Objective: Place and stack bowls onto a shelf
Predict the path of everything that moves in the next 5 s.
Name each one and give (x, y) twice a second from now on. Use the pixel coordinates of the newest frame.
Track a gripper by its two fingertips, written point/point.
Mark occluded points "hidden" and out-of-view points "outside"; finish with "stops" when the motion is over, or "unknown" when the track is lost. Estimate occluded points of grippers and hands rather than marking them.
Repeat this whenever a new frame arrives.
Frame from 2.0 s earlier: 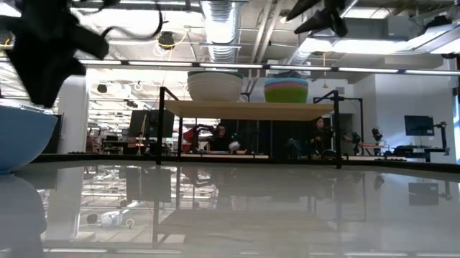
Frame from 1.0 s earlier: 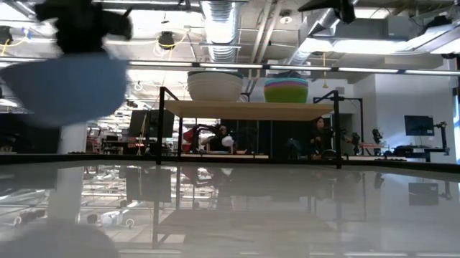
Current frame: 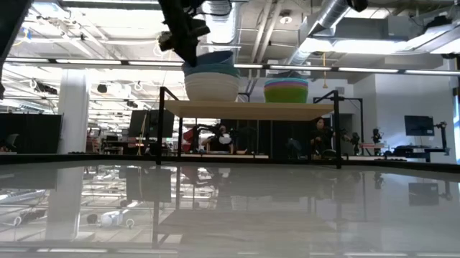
blue bowl: (210, 70) (211, 76) (212, 80) (211, 78) (211, 75) stops
robot's left gripper: (196, 68)/(196, 68) (196, 73)/(201, 70) (201, 65)/(207, 61) (214, 63)/(220, 60) (214, 81)/(221, 79) (211, 43)/(216, 39) (172, 37)/(173, 30) (2, 37)/outside outside outside outside
robot's right gripper: outside/(304, 0) outside/(305, 2) outside/(304, 4) outside/(305, 6) outside/(308, 7) (307, 4)/(317, 20) (308, 33)/(319, 47) (295, 36)/(305, 53) (298, 14)/(306, 35) (293, 20)/(302, 39) outside/(279, 22)

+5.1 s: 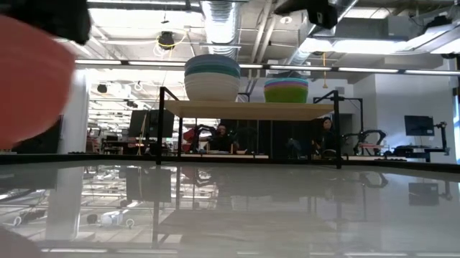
red bowl: (11, 79) (157, 21) (199, 19) (209, 45) (212, 62) (207, 64) (209, 70) (210, 70) (212, 67) (213, 63) (213, 63)
robot's left gripper: (0, 106)/(0, 106) (159, 46)/(159, 46) (192, 24)/(192, 24) (198, 62)/(198, 62) (202, 61)/(202, 61) (193, 64)/(194, 64) (197, 62)/(202, 59) (204, 57)/(207, 55) (210, 64)/(213, 63) (224, 44)/(226, 42) (224, 62)/(225, 61)
robot's right gripper: outside/(277, 15) outside/(288, 8) (299, 2)/(306, 22) (299, 8)/(308, 25) (307, 25)/(316, 39) (312, 22)/(320, 36) (316, 21)/(324, 34) (316, 21)/(324, 35) (315, 23)/(324, 36) (314, 24)/(324, 36) (315, 19)/(325, 31)

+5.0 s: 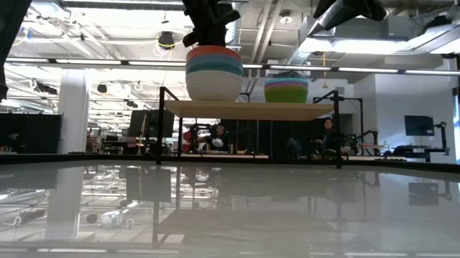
robot's left gripper: (224, 62)/(225, 61) (223, 63)/(224, 62) (226, 59)/(227, 59) (226, 38)/(227, 37) (225, 13)/(225, 13) (213, 39)/(213, 39) (211, 48)/(211, 48) (187, 0)/(187, 0) outside (134, 5)/(134, 5) (127, 27)/(127, 27)
robot's right gripper: (315, 19)/(325, 31) (316, 41)/(328, 49) (311, 47)/(323, 54) (310, 43)/(322, 50) (314, 41)/(326, 48) (313, 44)/(324, 50) (311, 42)/(323, 50) (290, 10)/(296, 24) outside (309, 9)/(309, 11) outside

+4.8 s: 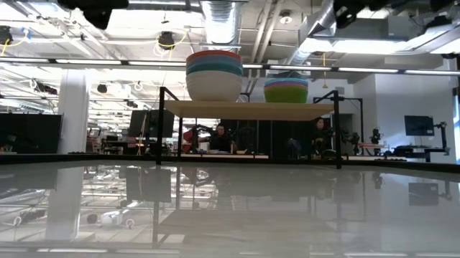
robot's left gripper: (128, 3)/(128, 3) (129, 52)/(129, 52) (124, 61)/(124, 61) (121, 60)/(121, 60) (116, 64)/(116, 64) (114, 66)/(114, 66) (115, 69)/(115, 69) stops
robot's right gripper: outside (355, 11)/(355, 11) (366, 42)/(366, 42) (381, 24)/(381, 25) (381, 25)/(380, 25) (384, 27)/(383, 27) (385, 35)/(383, 37) (385, 50)/(382, 52) stops

